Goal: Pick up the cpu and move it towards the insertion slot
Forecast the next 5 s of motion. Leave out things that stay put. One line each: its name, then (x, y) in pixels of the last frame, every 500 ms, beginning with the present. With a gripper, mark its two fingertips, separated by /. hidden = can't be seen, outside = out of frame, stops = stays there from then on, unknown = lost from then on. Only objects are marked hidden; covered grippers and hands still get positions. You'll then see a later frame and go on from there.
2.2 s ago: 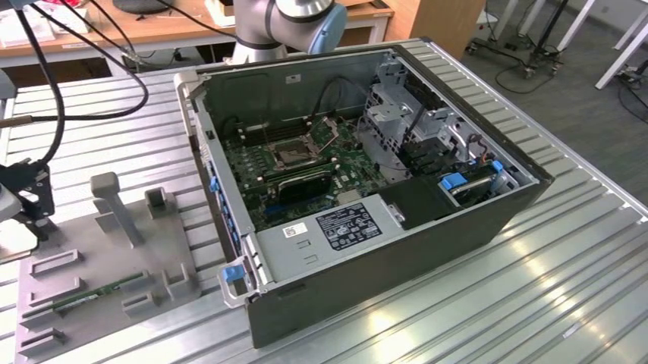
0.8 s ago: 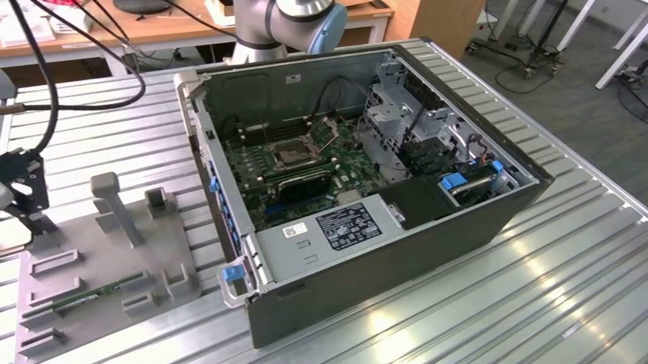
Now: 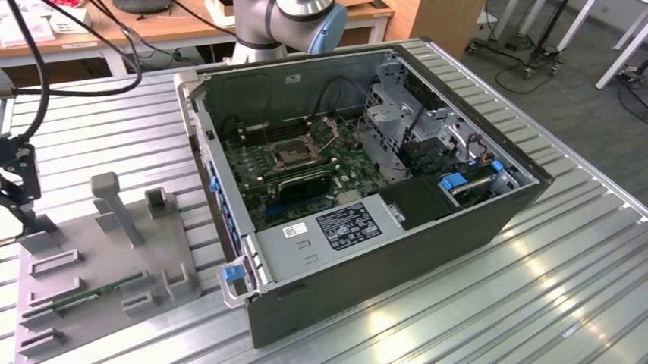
square silver CPU: (0, 225) (0, 224) (0, 222) (0, 220) (0, 219) (0, 217) (0, 213) (0, 208) hidden hidden hidden
gripper: (94, 269)/(51, 282) (91, 266)/(48, 279) (90, 264)/(47, 278) (90, 264)/(46, 278) (89, 264)/(46, 277) (88, 261)/(44, 275) (86, 259)/(41, 272) (83, 255)/(38, 269) (82, 253)/(36, 267) stops

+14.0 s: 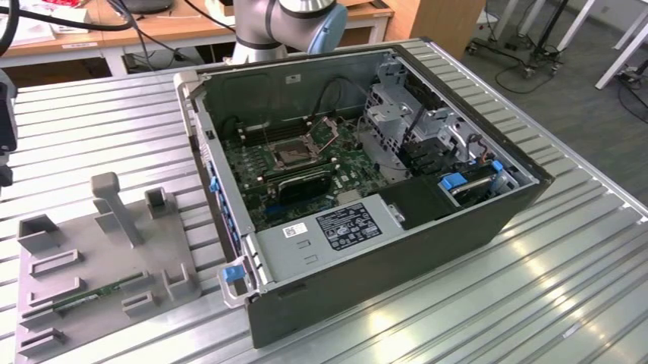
square silver CPU: hidden hidden hidden hidden hidden hidden hidden hidden (0, 176) (8, 175) (15, 173)
gripper: (84, 237)/(36, 251) (84, 237)/(36, 251) (83, 236)/(35, 250) (83, 235)/(35, 249) (83, 235)/(35, 249) (86, 234)/(38, 248) (93, 233)/(46, 246) (99, 231)/(52, 244) (105, 229)/(59, 242) (111, 228)/(65, 241) (116, 226)/(72, 239)

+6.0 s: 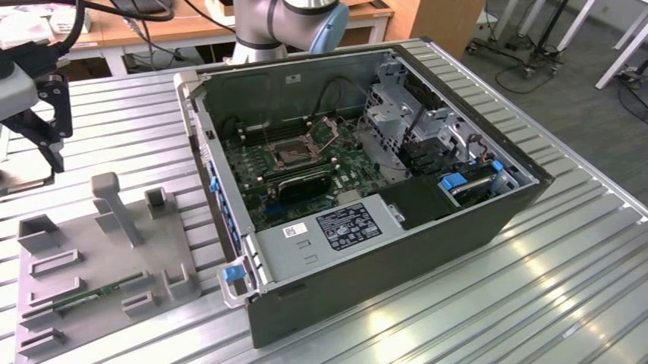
square silver CPU: (27, 171) (34, 170) (40, 170) (45, 168) (49, 167) (51, 167) (53, 166) (56, 165) (59, 165) (63, 164) (66, 163)
gripper: (128, 223)/(84, 236) (133, 222)/(89, 234) (138, 221)/(95, 233) (143, 219)/(101, 231) (146, 219)/(103, 231) (146, 218)/(104, 230) (148, 218)/(106, 230) (151, 217)/(109, 229) (154, 216)/(112, 228) (157, 216)/(115, 227) (159, 215)/(118, 227)

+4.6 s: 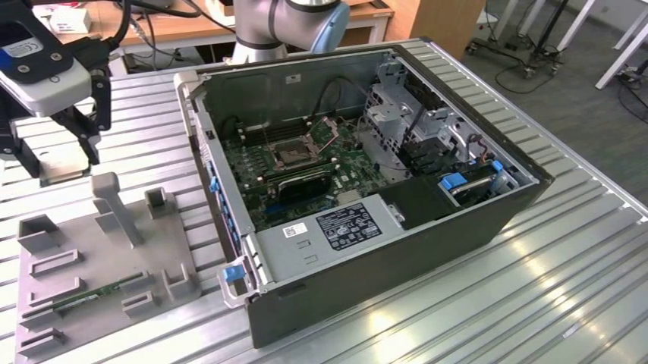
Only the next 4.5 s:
square silver CPU: (64, 164) (67, 163) (71, 162) (74, 161) (77, 161) (78, 161) (79, 161) (81, 160) (84, 159) (89, 158)
gripper: (157, 215)/(116, 227) (160, 215)/(119, 226) (163, 214)/(122, 226) (166, 213)/(125, 225) (167, 213)/(127, 224) (169, 212)/(128, 224) (169, 212)/(128, 223) (169, 212)/(129, 223) (172, 211)/(132, 222) (176, 210)/(137, 221)

